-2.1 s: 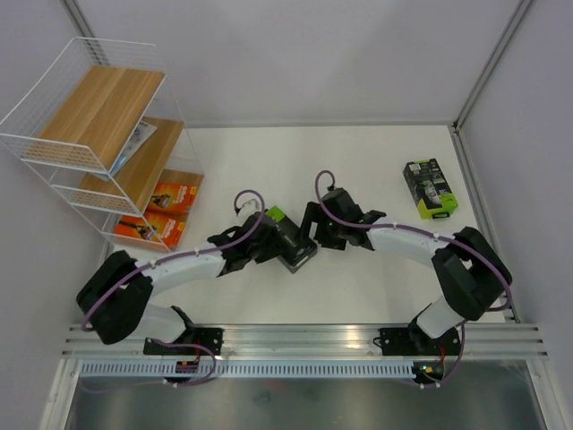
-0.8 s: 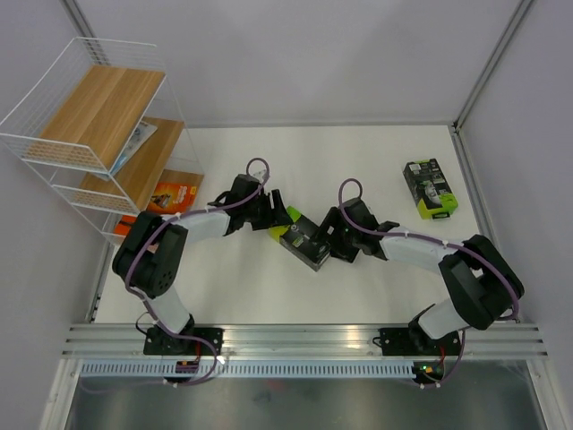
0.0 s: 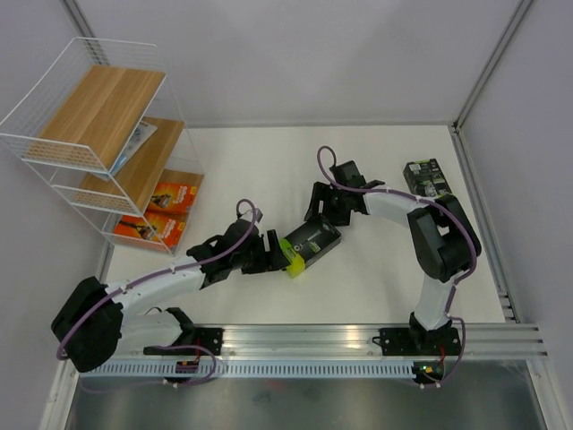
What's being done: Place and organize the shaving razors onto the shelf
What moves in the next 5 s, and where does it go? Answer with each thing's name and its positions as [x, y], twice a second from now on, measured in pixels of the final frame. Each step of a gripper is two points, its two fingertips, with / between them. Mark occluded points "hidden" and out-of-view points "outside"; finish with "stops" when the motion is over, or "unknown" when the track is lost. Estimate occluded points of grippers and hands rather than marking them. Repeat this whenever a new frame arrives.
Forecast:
black and green razor box: [307, 245] [307, 245] [307, 245] [312, 242] [316, 239] stops
robot's left gripper: [266, 265]/[287, 262] [262, 256]/[275, 251] [265, 262]/[273, 257] [277, 264]/[283, 260] [290, 256]/[293, 254] [287, 263]/[291, 261] [290, 257]/[295, 255] [290, 257]/[294, 255] [287, 260]/[292, 258] [253, 250]/[267, 245] [227, 265]/[244, 254]
robot's right gripper: [306, 219]/[327, 224] [326, 232]/[348, 238] [328, 234]/[351, 241] [328, 234]/[350, 241] [328, 234]/[350, 240] [328, 234]/[350, 241] [328, 234]/[350, 241] [327, 234]/[350, 241] [328, 233]/[351, 240] [289, 258]/[310, 258] [283, 272]/[293, 259]

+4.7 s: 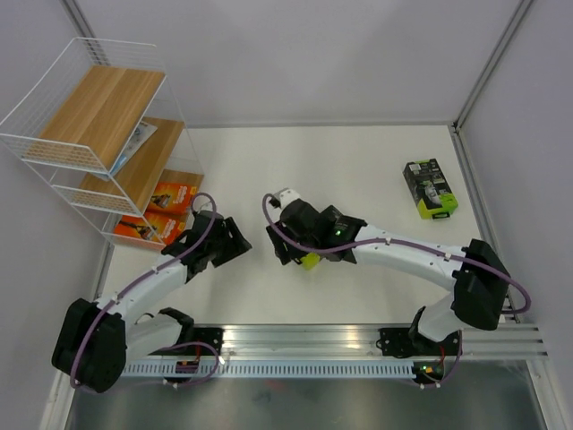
black and green razor box: [318, 237] [321, 236] [321, 235] [321, 235] [321, 235] [323, 231] [319, 234] [335, 217] [334, 230] [336, 232] [343, 228]
robot's left gripper: [233, 255]/[250, 246] [225, 266]/[242, 255] [224, 267]/[242, 256] [225, 267]/[242, 255] [224, 267]/[241, 255] [223, 267]/[240, 255] [233, 260]/[252, 249] [235, 231]/[255, 227] [275, 236]/[300, 250] [295, 227]/[321, 239] [323, 224]/[352, 236]
robot's right gripper: [277, 253]/[295, 242] [292, 274]/[301, 261] [295, 265]/[302, 254] [286, 265]/[293, 255] [293, 267]/[298, 257] [301, 255]/[301, 255] [285, 222]/[285, 222] [315, 203]/[315, 203] [321, 206]/[321, 206] [327, 206]/[327, 206] [337, 209]/[337, 209]

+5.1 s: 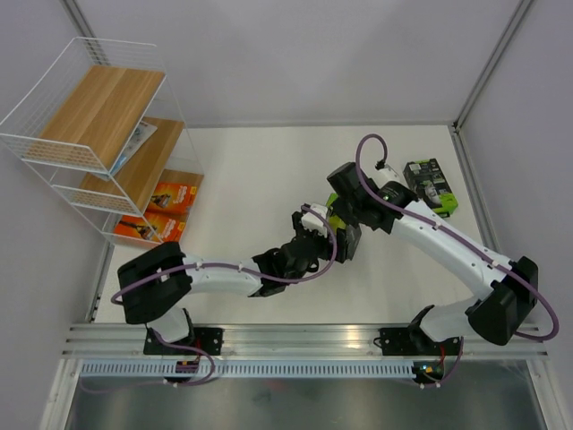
black and green razor box: [344, 228] [343, 227] [342, 224] [310, 202] [253, 119] [165, 63] [112, 58] [108, 51] [111, 46] stops
robot's left gripper: [321, 224]/[350, 235] [320, 219]/[349, 229] [328, 215]/[345, 219] [295, 195]/[311, 199] [233, 96]/[256, 102] [140, 46]/[171, 55] [82, 54]/[112, 56] [89, 38]/[116, 41] [90, 35]/[114, 38] [85, 31]/[120, 35] [74, 29]/[117, 31]
robot's right gripper: [337, 209]/[337, 209] [335, 211]/[335, 211] [335, 209]/[335, 209] [377, 157]/[400, 181] [372, 192]/[398, 208] [360, 192]/[385, 205] [354, 196]/[380, 209] [354, 203]/[380, 215] stops

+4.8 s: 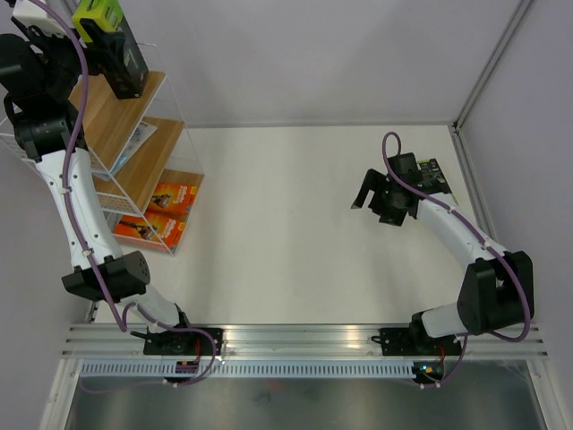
robot's left gripper: [80, 29]/[121, 33] [57, 33]/[102, 30] [57, 42]/[102, 38] [46, 46]/[94, 40] [37, 84]/[85, 70] [148, 116]/[180, 120] [251, 186]/[272, 192] [257, 189]/[277, 195] [259, 188]/[279, 194] [259, 190]/[279, 196] [259, 193]/[279, 198]
robot's right gripper: [353, 207]/[379, 219] [354, 207]/[379, 219] [353, 211]/[378, 222] [352, 210]/[378, 222] [352, 210]/[377, 221] [389, 160]/[417, 175] [447, 212]/[460, 236] [451, 209]/[452, 229] [446, 215]/[444, 232] [440, 217]/[437, 227] [442, 215]/[439, 225]

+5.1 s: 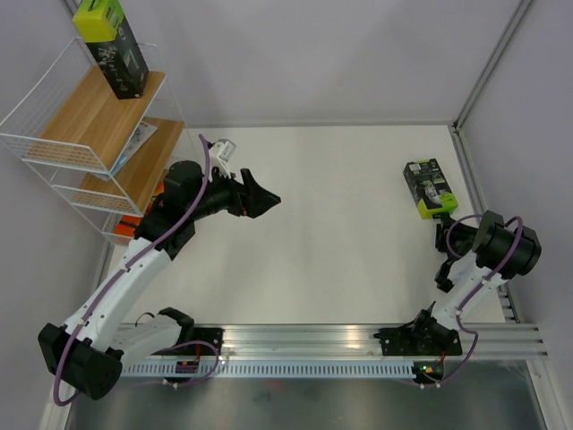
black and green razor box: [430, 189] [430, 189] [429, 187] [433, 183] [437, 188] [424, 207] [380, 198] [363, 211] [349, 226] stops
robot's left gripper: [259, 193]/[279, 198] [259, 195]/[279, 200] [259, 196]/[279, 201] [259, 197]/[279, 202] [261, 200]/[280, 206] [306, 228]/[324, 245] [329, 226]/[353, 248] [326, 216]/[353, 237] [327, 220]/[353, 240] [331, 224]/[357, 243] [339, 215]/[367, 229]
robot's right gripper: [442, 214]/[439, 224] [444, 213]/[441, 221] [442, 216]/[442, 216] [446, 208]/[446, 208] [456, 199]/[456, 199] [442, 178]/[442, 178] [397, 179]/[397, 179] [369, 188]/[369, 188] [350, 199]/[350, 199] stops

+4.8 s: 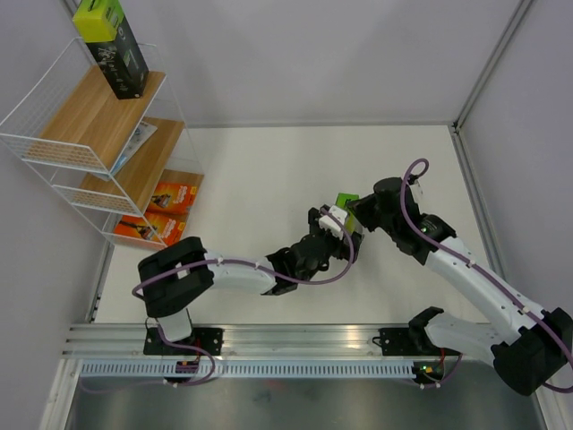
black and green razor box: [347, 225] [347, 225] [347, 225] [339, 226] [283, 178] [207, 112] [156, 90] [123, 87] [89, 88] [82, 89] [83, 87]
robot's left gripper: [336, 219]/[363, 234] [337, 215]/[365, 227] [341, 212]/[360, 219] [341, 211]/[356, 218] [283, 173]/[298, 182] [194, 84]/[216, 96] [142, 64]/[167, 74] [110, 58]/[137, 66] [66, 68]/[95, 70] [60, 68]/[86, 70] [64, 64]/[88, 66]
robot's right gripper: [349, 203]/[349, 203] [352, 204]/[352, 204] [353, 209]/[353, 209] [345, 187]/[359, 212] [396, 170]/[414, 195] [379, 182]/[399, 202] [370, 195]/[391, 215] [368, 200]/[389, 219] [367, 208]/[390, 225] [364, 201]/[387, 217] [364, 201]/[388, 218]

